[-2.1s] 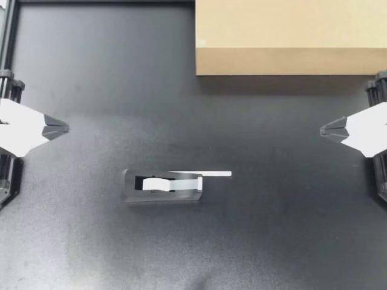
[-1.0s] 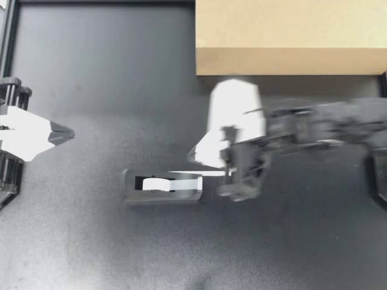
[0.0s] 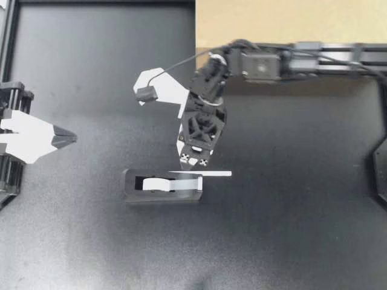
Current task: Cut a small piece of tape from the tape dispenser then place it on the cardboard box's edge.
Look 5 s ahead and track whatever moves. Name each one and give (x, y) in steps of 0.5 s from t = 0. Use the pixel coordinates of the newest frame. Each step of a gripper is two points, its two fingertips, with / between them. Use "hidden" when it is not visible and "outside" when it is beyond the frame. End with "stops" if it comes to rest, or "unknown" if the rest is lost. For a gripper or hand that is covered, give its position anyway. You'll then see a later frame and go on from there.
small piece of white tape: (187, 184) (187, 184) (187, 184) (187, 184) (187, 184) (188, 184) (203, 185) (214, 184) (216, 180) (217, 175) (212, 140)
robot's left gripper: (62, 137)/(62, 137) (64, 139)/(64, 139) (65, 139)/(65, 139) (65, 139)/(65, 139) (65, 139)/(65, 139) (65, 139)/(65, 139) (65, 139)/(65, 139) (65, 139)/(65, 139) (65, 139)/(65, 139) (74, 142)/(74, 142) (105, 147)/(105, 149)
robot's right gripper: (185, 165)/(185, 163) (182, 178)/(185, 165) (183, 182)/(187, 169) (184, 187)/(188, 174) (184, 182)/(185, 179) (180, 179)/(180, 178) (199, 182)/(199, 181) (210, 181)/(210, 180) (216, 179)/(216, 179) (215, 172)/(215, 172) (214, 136)/(214, 135)

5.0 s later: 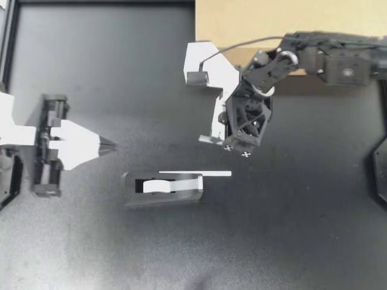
small piece of white tape: (212, 140) (194, 137) (184, 140) (183, 141) (183, 140) (184, 139) (185, 107) (187, 54) (192, 42) (197, 40) (197, 40)
robot's left gripper: (105, 147)/(105, 149) (138, 133)/(137, 162) (162, 131)/(162, 160) (170, 134)/(170, 157) (169, 143)/(169, 147) (169, 143)/(169, 146) (169, 122)/(170, 124) (173, 51)/(174, 51) (183, 43)/(184, 43) stops
robot's right gripper: (214, 136)/(214, 135) (196, 132)/(196, 131) (185, 137)/(185, 136) (185, 139)/(185, 138) (186, 139)/(186, 138) (187, 147)/(186, 129) (200, 120)/(201, 94) (219, 73)/(226, 52) (219, 40)/(220, 38) (209, 40)/(209, 40) (209, 39)/(209, 39)

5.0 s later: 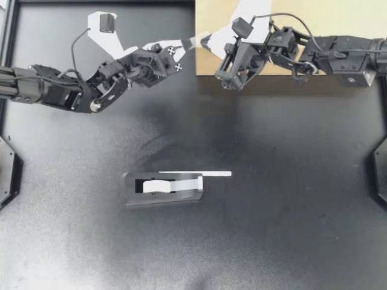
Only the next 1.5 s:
robot's left gripper: (184, 44)/(185, 44) (184, 45)/(185, 45) (179, 48)/(190, 46) (165, 65)/(178, 67)
robot's right gripper: (209, 39)/(209, 39) (206, 33)/(206, 33) (203, 30)/(203, 30) (200, 14)/(200, 14)

